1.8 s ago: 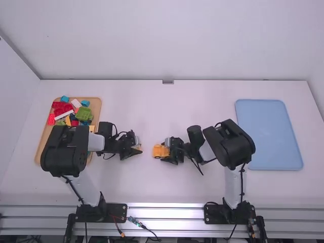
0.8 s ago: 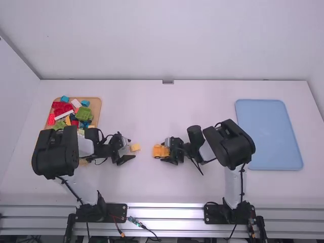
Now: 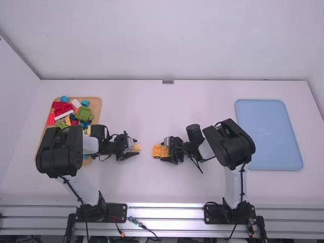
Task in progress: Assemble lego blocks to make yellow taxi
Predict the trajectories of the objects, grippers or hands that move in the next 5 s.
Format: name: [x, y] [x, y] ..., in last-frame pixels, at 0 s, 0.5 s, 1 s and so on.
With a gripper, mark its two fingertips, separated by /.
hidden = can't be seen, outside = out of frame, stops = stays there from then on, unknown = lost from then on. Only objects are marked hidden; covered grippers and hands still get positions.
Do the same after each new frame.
yellow lego brick: [135, 147] [135, 147] [135, 147] [136, 145] [142, 145] [150, 147] [154, 147] stops
robot's left gripper: [137, 142]/[139, 153] [137, 142]/[139, 153] [138, 142]/[139, 149] [139, 144]/[140, 149] [145, 142]/[146, 147] [153, 144]/[154, 149] [158, 144]/[158, 150] stops

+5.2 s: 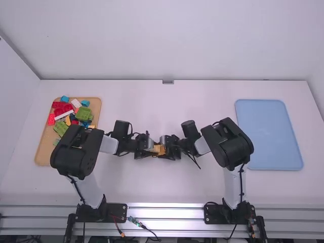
robot's left gripper: [158, 145]/[158, 154] [158, 140]/[158, 157] [157, 147]/[157, 147] [158, 145]/[158, 145] [158, 146]/[158, 146] [157, 146]/[157, 146] [158, 147]/[158, 147] [156, 147]/[156, 147] [136, 121]/[140, 134] [120, 111]/[134, 122] [109, 106]/[126, 113]
robot's right gripper: [159, 155]/[158, 144] [159, 155]/[158, 144] [159, 155]/[158, 144] [159, 156]/[158, 144] [159, 156]/[158, 144] [159, 155]/[159, 144] [160, 154]/[160, 143] [160, 154]/[160, 143] [160, 155]/[160, 141] [161, 157]/[162, 139] [175, 150]/[181, 133]

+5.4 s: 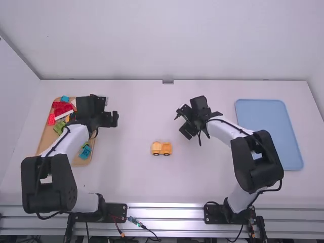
robot's left gripper: [99, 114]/[118, 116] [75, 114]/[92, 112] [76, 120]/[90, 117] [82, 118]/[90, 117] [87, 123]/[96, 123] [86, 127]/[94, 126] [86, 128]/[94, 127] [86, 128]/[94, 128] [87, 129]/[94, 129] [88, 130]/[96, 130] [87, 131]/[98, 131]
robot's right gripper: [183, 131]/[195, 117] [188, 125]/[202, 112] stops

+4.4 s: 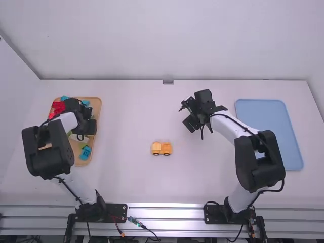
robot's left gripper: [87, 130]/[95, 130] [87, 130]/[97, 130] [86, 132]/[99, 132] [85, 128]/[97, 128] [86, 128]/[95, 128] [86, 128]/[94, 128] [86, 129]/[94, 129] [86, 130]/[94, 130] [87, 130]/[93, 130] [88, 131]/[93, 131] [92, 122]/[97, 122]

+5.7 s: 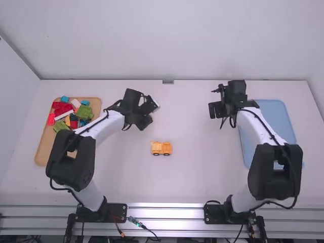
yellow lego brick: hidden [184, 140] hidden hidden [185, 150] [185, 150] [185, 150] [185, 150] hidden hidden hidden
robot's left gripper: [147, 116]/[150, 120] [179, 132]/[181, 137] [188, 143]/[188, 148] [188, 144]/[188, 149] [186, 146]/[186, 154] [184, 138]/[183, 156] [162, 113]/[163, 133] [146, 109]/[152, 129] [143, 110]/[152, 129] stops
robot's right gripper: [210, 109]/[230, 105] [229, 115]/[252, 115] [230, 117]/[253, 117] [228, 117]/[251, 116] [228, 117]/[251, 116] [217, 121]/[238, 112] [198, 136]/[212, 120] [184, 146]/[189, 131] [180, 158]/[183, 140] [186, 157]/[188, 142] [183, 156]/[184, 147]

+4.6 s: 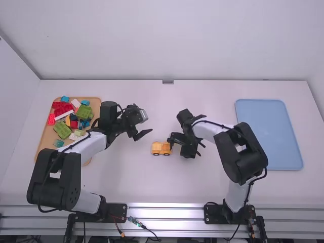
robot's right gripper: [186, 157]/[188, 143] [183, 155]/[183, 148] [182, 151]/[184, 146] [181, 148]/[184, 145] [182, 144]/[187, 143] [191, 145]/[195, 149] [189, 144]/[191, 149] [187, 141]/[189, 146] [185, 136]/[191, 152] [190, 139]/[200, 155] [181, 123]/[200, 126]

